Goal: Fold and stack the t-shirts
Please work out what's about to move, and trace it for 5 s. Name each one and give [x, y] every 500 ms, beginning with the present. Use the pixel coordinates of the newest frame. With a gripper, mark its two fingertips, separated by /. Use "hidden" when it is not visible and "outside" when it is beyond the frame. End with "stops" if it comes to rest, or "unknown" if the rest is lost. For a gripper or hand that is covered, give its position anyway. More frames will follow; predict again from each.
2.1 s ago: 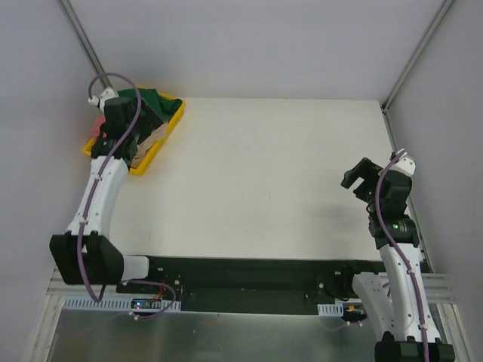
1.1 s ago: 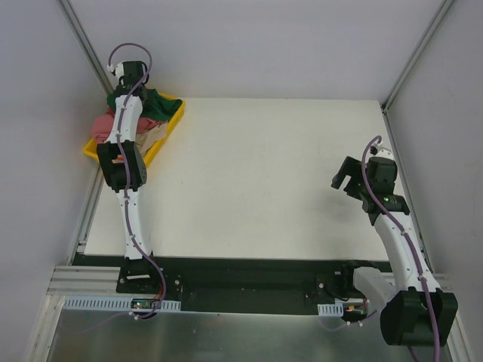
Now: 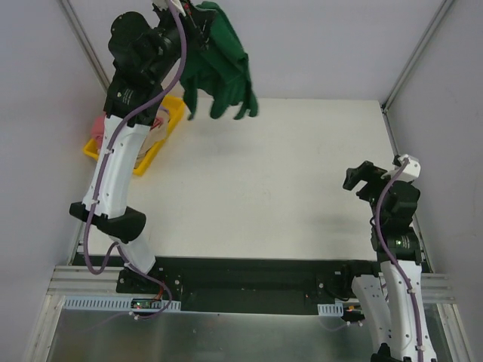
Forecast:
dark green t-shirt: [217, 66] [282, 136] [283, 183] [283, 183] [283, 183] [281, 183] [281, 183] [277, 178] [261, 158] [248, 161] [254, 178]
robot's left gripper: [212, 8]/[213, 8] [238, 91]/[262, 101] [198, 145]/[223, 144] [193, 198]/[213, 192] [205, 185]/[206, 185] [199, 179]/[199, 179] [196, 179]/[197, 178] [180, 135]/[181, 134] [132, 98]/[133, 98] [85, 68]/[86, 68] [181, 91]/[194, 88]
robot's right gripper: [349, 169]/[375, 178] [356, 181]/[383, 193] [347, 194]/[372, 206] [321, 206]/[342, 217] [309, 213]/[331, 220] [272, 219]/[293, 214] [285, 205]/[285, 205] [319, 158]/[319, 158] [375, 124]/[375, 124] [411, 95]/[411, 95] [347, 101]/[347, 101]

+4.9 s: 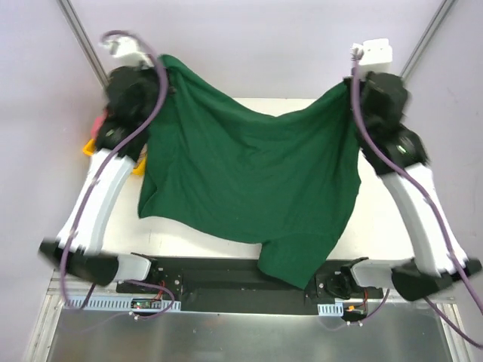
dark green t-shirt: [251, 175] [260, 183] [261, 181] [261, 179] [262, 173] stops
robot's left gripper: [167, 70]/[169, 69] [192, 128]/[215, 126] [180, 123]/[206, 116] [180, 188]/[204, 178] [188, 180]/[210, 171] [180, 187]/[202, 174] [157, 221]/[178, 207] [162, 225]/[170, 218] [166, 222]/[173, 215] [165, 213]/[171, 206] [167, 211]/[172, 206]
robot's right gripper: [359, 84]/[359, 84] [319, 131]/[342, 128] [325, 131]/[353, 135] [304, 196]/[326, 204] [307, 181]/[328, 191] [311, 168]/[332, 178] [298, 193]/[316, 205] [302, 192]/[321, 202] [308, 196]/[328, 205] [310, 198]/[331, 207] [311, 201]/[333, 210]

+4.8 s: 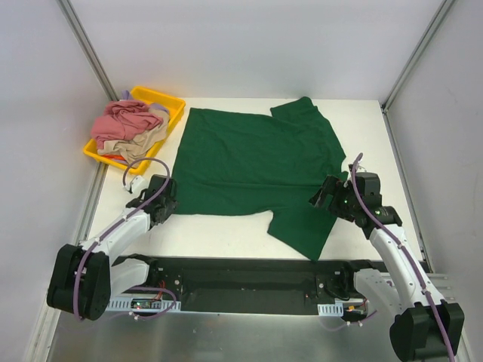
robot's left gripper: [166, 211]/[172, 204] [170, 207]/[171, 207] [173, 206]/[174, 205] [175, 207]/[175, 206] [174, 205]/[175, 205] [169, 207]/[169, 207] [167, 219]/[168, 219] [170, 202]/[171, 202] [170, 186]/[170, 185] [171, 175]/[172, 174] [170, 172]/[177, 165]
robot's right gripper: [311, 200]/[332, 209] [311, 206]/[333, 214] [299, 240]/[321, 242] [303, 250]/[322, 252] [310, 249]/[312, 249] [314, 248]/[314, 248] [321, 264]/[321, 264] [324, 223]/[324, 223] [322, 191]/[322, 191] [319, 170]/[319, 170] [316, 162]/[318, 162]

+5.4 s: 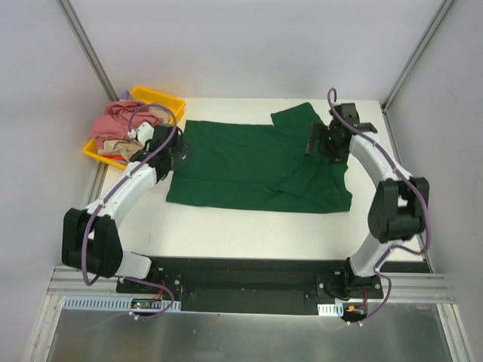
dark green t-shirt: [262, 164] [262, 164] [262, 163] [260, 163] [259, 164] [259, 164] [259, 164] [260, 164] [262, 168] [265, 192] [265, 199]
robot's left gripper: [168, 168]/[186, 149] [192, 180]/[212, 166] [186, 189]/[206, 175] [182, 190]/[202, 176] [181, 191]/[201, 178] [179, 190]/[200, 177] [177, 189]/[199, 176] [183, 180]/[204, 167] [188, 188]/[208, 175] [187, 219]/[207, 204] [186, 229]/[205, 212]
robot's right gripper: [305, 156]/[328, 162] [290, 183]/[309, 192] [286, 181]/[303, 192] [281, 178]/[298, 187] [293, 190]/[294, 191] [290, 185]/[290, 185] [271, 151]/[286, 157] [290, 175]/[312, 180] [307, 199]/[328, 208] [314, 222]/[337, 232] [317, 230]/[340, 241]

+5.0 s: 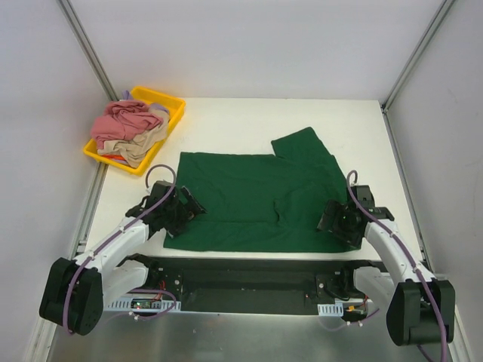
robot's left gripper: [186, 229]/[205, 212] [180, 191]/[202, 177] [173, 149]/[193, 139] [175, 156]/[185, 152] [177, 158]/[182, 155] [181, 158]/[182, 158] stops
robot's right gripper: [317, 230]/[340, 241] [324, 191]/[347, 203] [326, 142]/[350, 151] [321, 146]/[345, 152] [313, 130]/[335, 136] [304, 117]/[325, 122] [299, 126]/[316, 126] [301, 130]/[316, 133] [305, 133]/[309, 134] [304, 134]/[308, 134] [304, 133]/[304, 133]

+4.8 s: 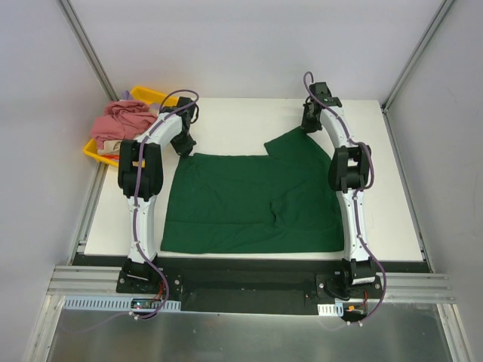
dark green t-shirt: [263, 199] [263, 200] [262, 201] [260, 207] [259, 213] [259, 216] [259, 218] [259, 219] [260, 213] [265, 187] [266, 183]
robot's left gripper: [184, 157]/[185, 157] [185, 150]/[185, 150] [185, 163]/[186, 163] [178, 175]/[179, 175] [171, 175]/[171, 174] [167, 189]/[168, 188] [166, 209]/[169, 208] [160, 199]/[183, 184] [187, 207]/[210, 196] [217, 226]/[241, 220] [219, 214]/[242, 209]
robot's right gripper: [306, 133]/[306, 133] [301, 140]/[301, 140] [304, 144]/[304, 144] [314, 168]/[314, 168] [327, 176]/[327, 176] [335, 188]/[335, 188] [338, 214]/[338, 214] [316, 203]/[340, 209] [302, 201]/[323, 211] [281, 125]/[298, 134] [273, 155]/[295, 158]

